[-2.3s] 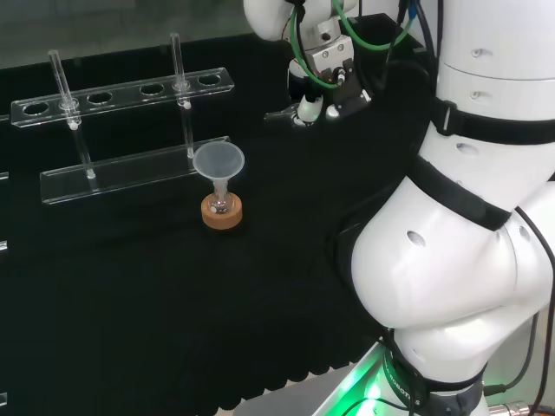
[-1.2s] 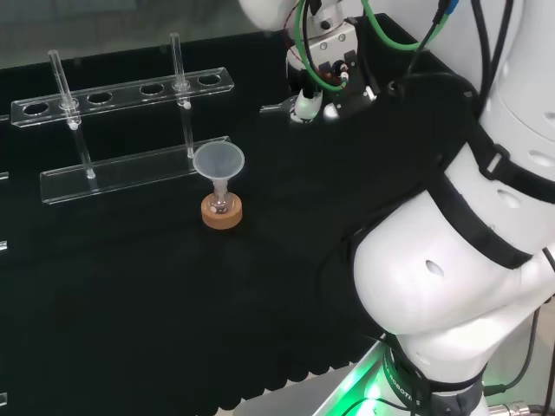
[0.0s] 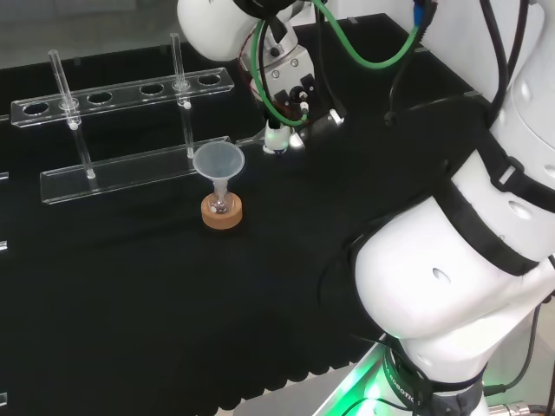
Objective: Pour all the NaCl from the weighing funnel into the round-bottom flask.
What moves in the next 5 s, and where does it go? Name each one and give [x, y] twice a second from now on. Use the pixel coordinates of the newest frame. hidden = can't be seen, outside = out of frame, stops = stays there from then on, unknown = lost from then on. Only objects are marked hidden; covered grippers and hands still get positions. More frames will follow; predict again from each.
clear glass weighing funnel: [263, 138] [258, 141] [254, 141] [249, 141] [245, 140] [240, 136] [234, 128] [228, 121] [233, 126] [245, 140] [232, 151]
robot's hand: [279, 136] [275, 139] [271, 137] [267, 135] [264, 132] [263, 128] [255, 129] [239, 103] [260, 118] [264, 126] [246, 131]

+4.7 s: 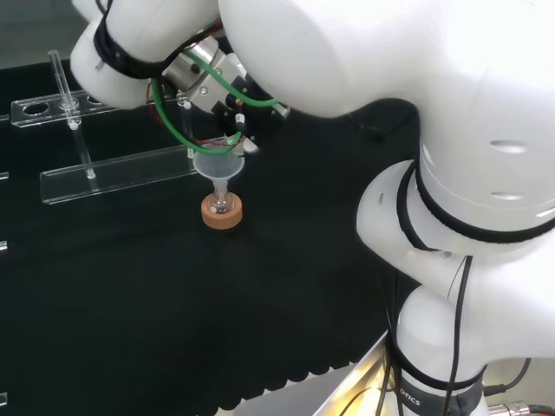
robot's hand: [251, 129] [251, 130] [253, 131] [253, 130] [255, 126] [253, 125] [249, 125] [247, 122] [248, 117] [249, 114] [253, 112]

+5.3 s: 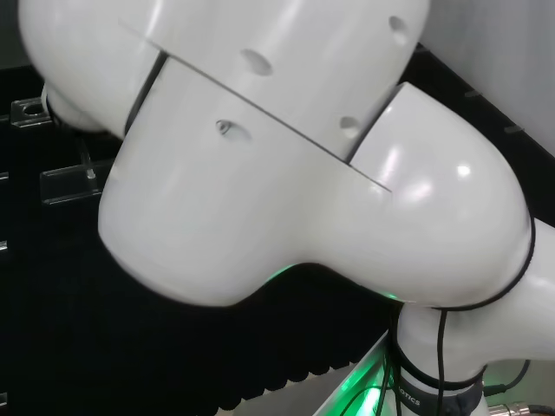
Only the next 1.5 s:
robot's hand: [255, 108] [259, 94] [273, 74] [287, 66]

